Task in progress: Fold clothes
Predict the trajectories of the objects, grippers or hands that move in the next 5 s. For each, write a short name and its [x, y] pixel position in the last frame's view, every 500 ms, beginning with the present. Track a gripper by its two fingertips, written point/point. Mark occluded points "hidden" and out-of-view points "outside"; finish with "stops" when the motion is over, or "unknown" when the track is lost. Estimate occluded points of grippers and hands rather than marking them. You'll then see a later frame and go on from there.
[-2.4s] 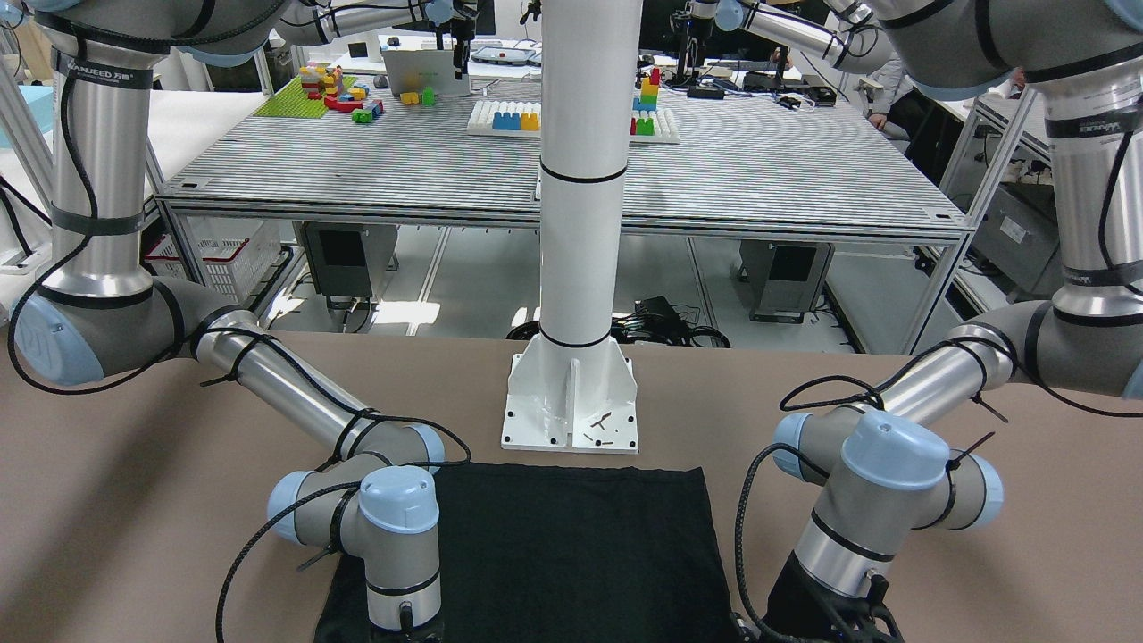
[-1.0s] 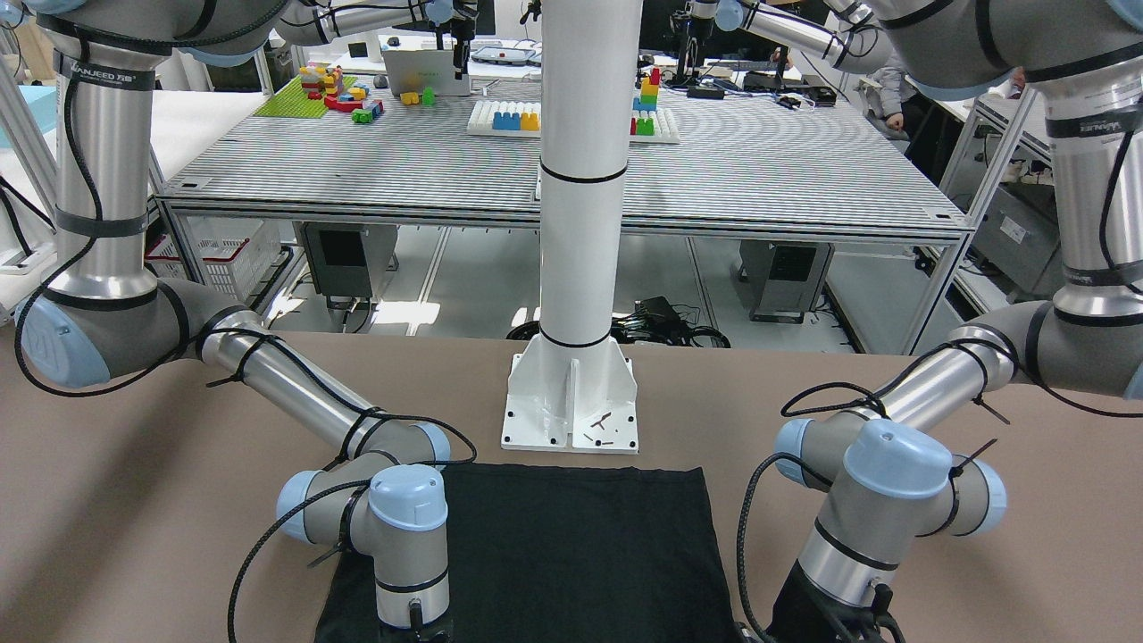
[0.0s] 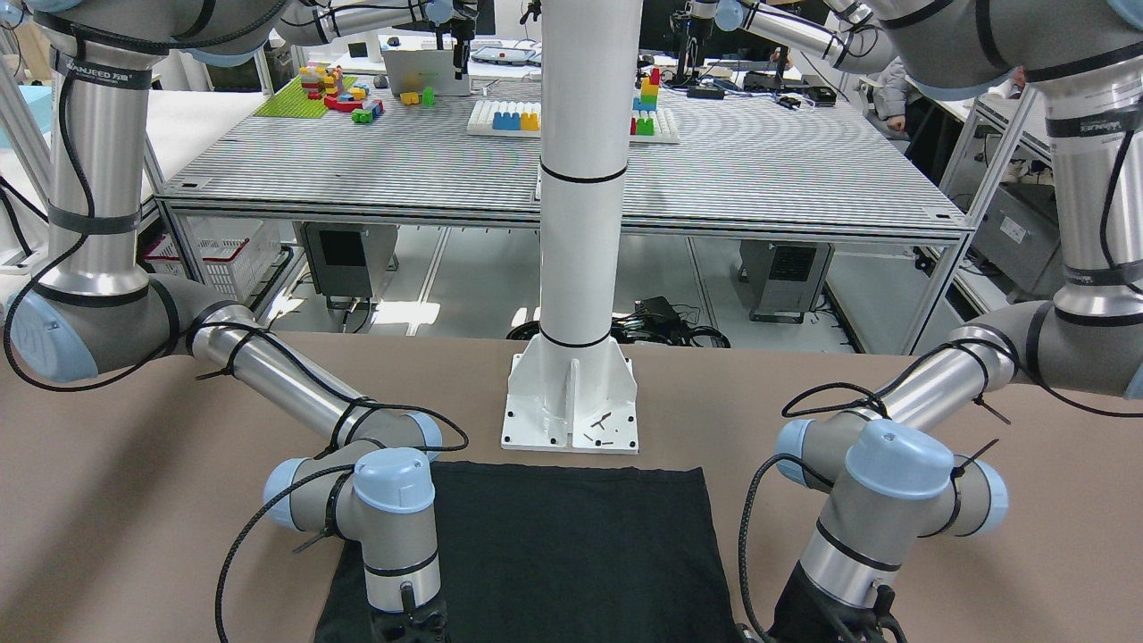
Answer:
left gripper: outside outside outside outside outside [248, 532]/[308, 514] [292, 501]/[344, 484] [311, 488]/[359, 472] [311, 488]/[359, 472] [327, 480]/[373, 464] [352, 470]/[395, 452]
right gripper: outside outside outside outside outside outside [739, 548]/[793, 564] [731, 539]/[783, 556] [716, 523]/[765, 541] stops

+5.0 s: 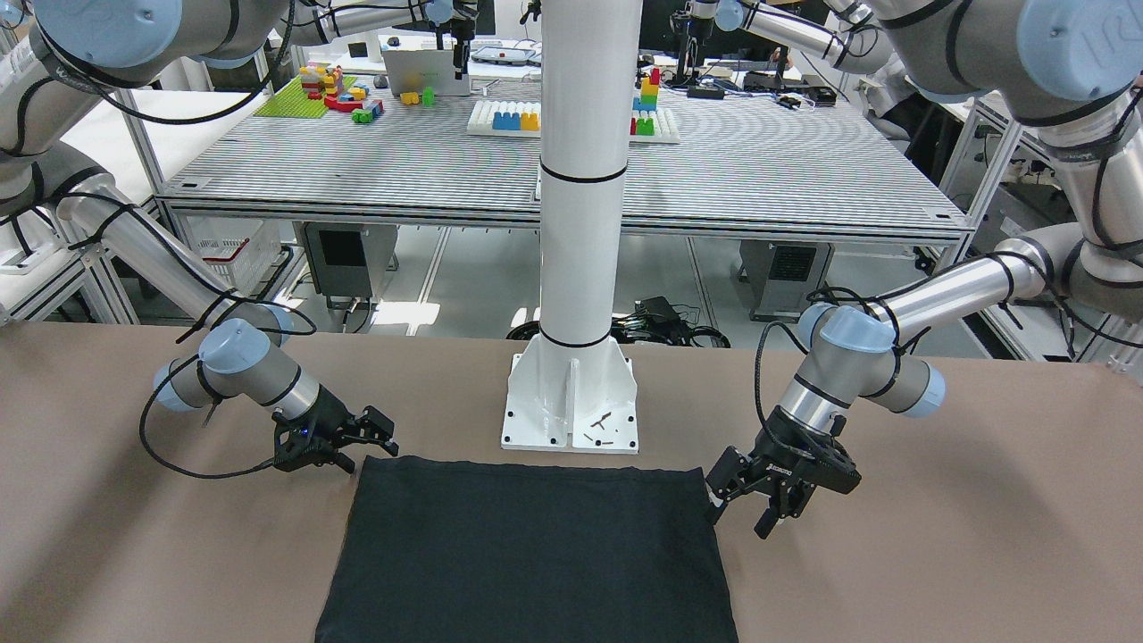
black T-shirt: [529, 557] [529, 557] [529, 557] [529, 557] [529, 557] [529, 557] [529, 557] [526, 553] [524, 547] [521, 518] [518, 486]
left gripper: [352, 470]/[395, 452] [361, 467]/[390, 453] [369, 464]/[386, 454] [377, 461]/[382, 455] [377, 461]/[382, 455] [376, 462]/[382, 456] [375, 464]/[381, 459] [368, 460]/[373, 454] [360, 454]/[363, 449] [344, 404]/[346, 399] [327, 349]/[328, 344]
right gripper: [711, 518]/[759, 536] [704, 504]/[750, 525] [697, 489]/[742, 515] [689, 476]/[733, 503] [676, 468]/[722, 487] [675, 467]/[710, 478] [686, 472]/[697, 477] [679, 455]/[686, 459] [669, 433]/[674, 436] [675, 385]/[679, 389] [684, 334]/[686, 339]

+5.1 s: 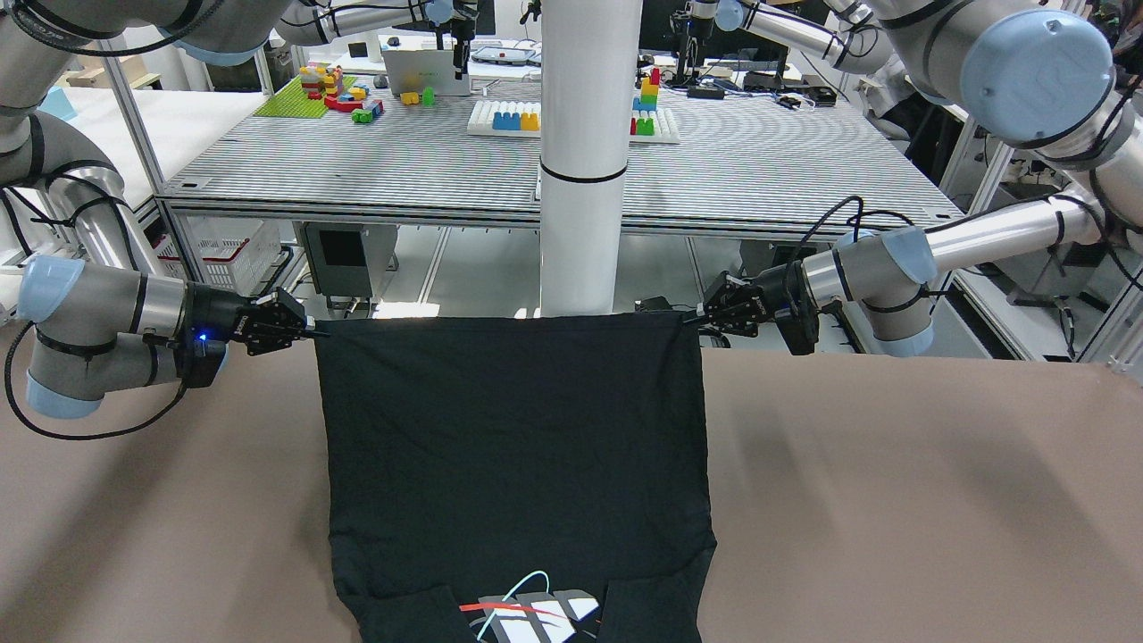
black T-shirt: [518, 479] [533, 482] [537, 516] [539, 558] [543, 582] [544, 591] stops
left gripper: [323, 336]/[323, 330] [335, 375]/[335, 368] [331, 427]/[332, 420] [322, 483]/[325, 476] [321, 520]/[325, 513] outside outside outside outside outside outside
right gripper: [686, 321]/[688, 327] [698, 332]/[700, 337] [718, 406]/[721, 412] [741, 494]/[746, 501] [755, 552]/[761, 559] outside outside outside outside outside outside

